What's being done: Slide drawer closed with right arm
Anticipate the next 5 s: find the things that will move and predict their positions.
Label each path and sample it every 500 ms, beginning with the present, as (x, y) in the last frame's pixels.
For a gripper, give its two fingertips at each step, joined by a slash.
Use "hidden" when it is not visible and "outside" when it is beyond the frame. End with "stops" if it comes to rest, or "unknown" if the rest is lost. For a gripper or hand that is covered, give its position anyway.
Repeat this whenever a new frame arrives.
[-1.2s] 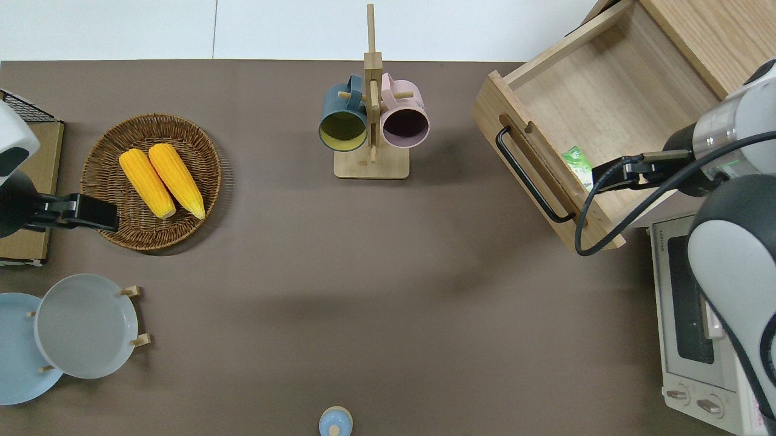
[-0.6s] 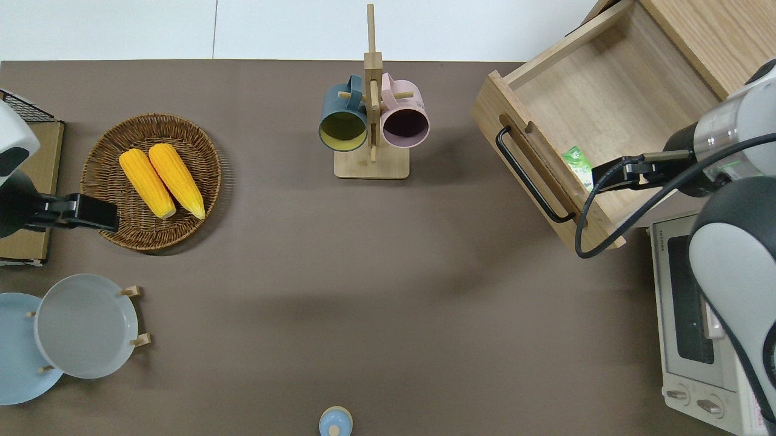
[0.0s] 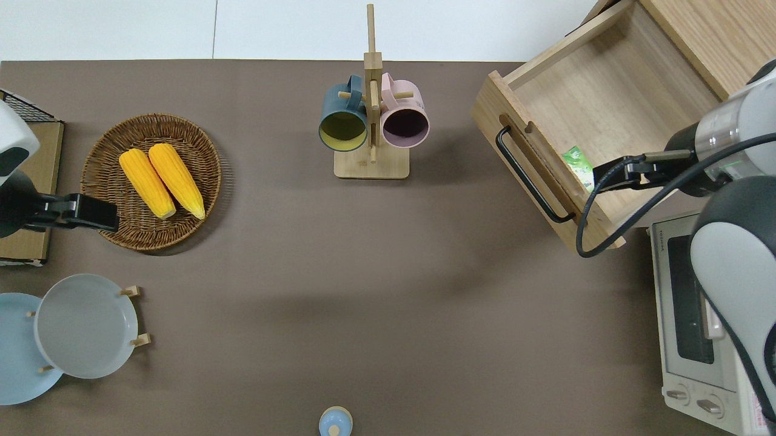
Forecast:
right gripper: (594, 172)/(595, 188) (597, 172)/(598, 188) (617, 173)/(618, 188) (620, 174)/(621, 188) (592, 182)/(594, 195) (533, 199)/(533, 211) (510, 209)/(510, 220) (506, 205)/(508, 216) (507, 191)/(512, 200) (526, 171)/(532, 180) (541, 161)/(547, 170)

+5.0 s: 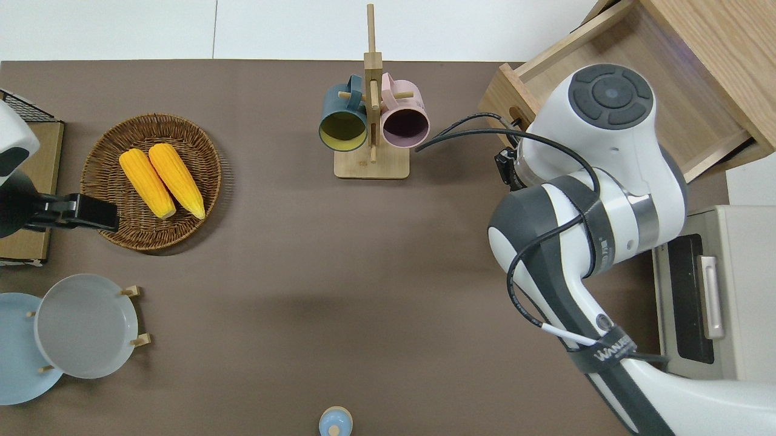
wooden drawer with black handle: (615, 116) (623, 112) (670, 81) (703, 60) (714, 52) (722, 47) (728, 43) (735, 39) stops
right gripper: (541, 161)/(547, 170) (549, 157)/(555, 165) (597, 126)/(603, 134) (631, 106)/(637, 115) (645, 99)/(651, 108) (654, 94)/(660, 103) (658, 91)/(665, 99) (664, 88)/(670, 97) (662, 87)/(668, 96) (631, 101)/(636, 109) (587, 138)/(590, 148)

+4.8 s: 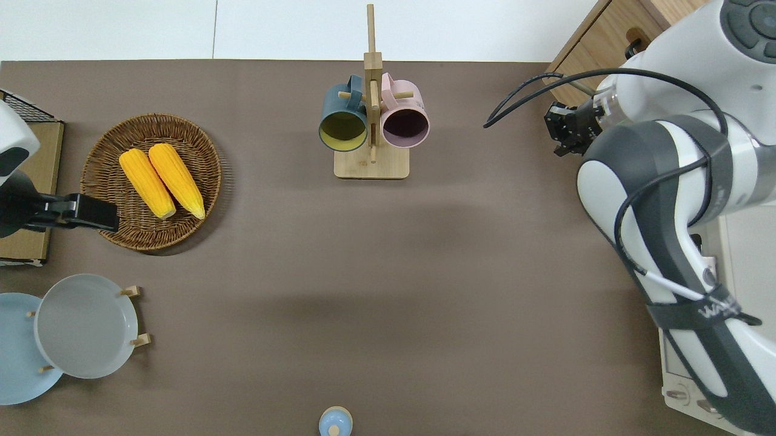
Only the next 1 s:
right gripper: (592, 119)/(597, 127) (581, 165)/(583, 176) (597, 168)/(599, 180)

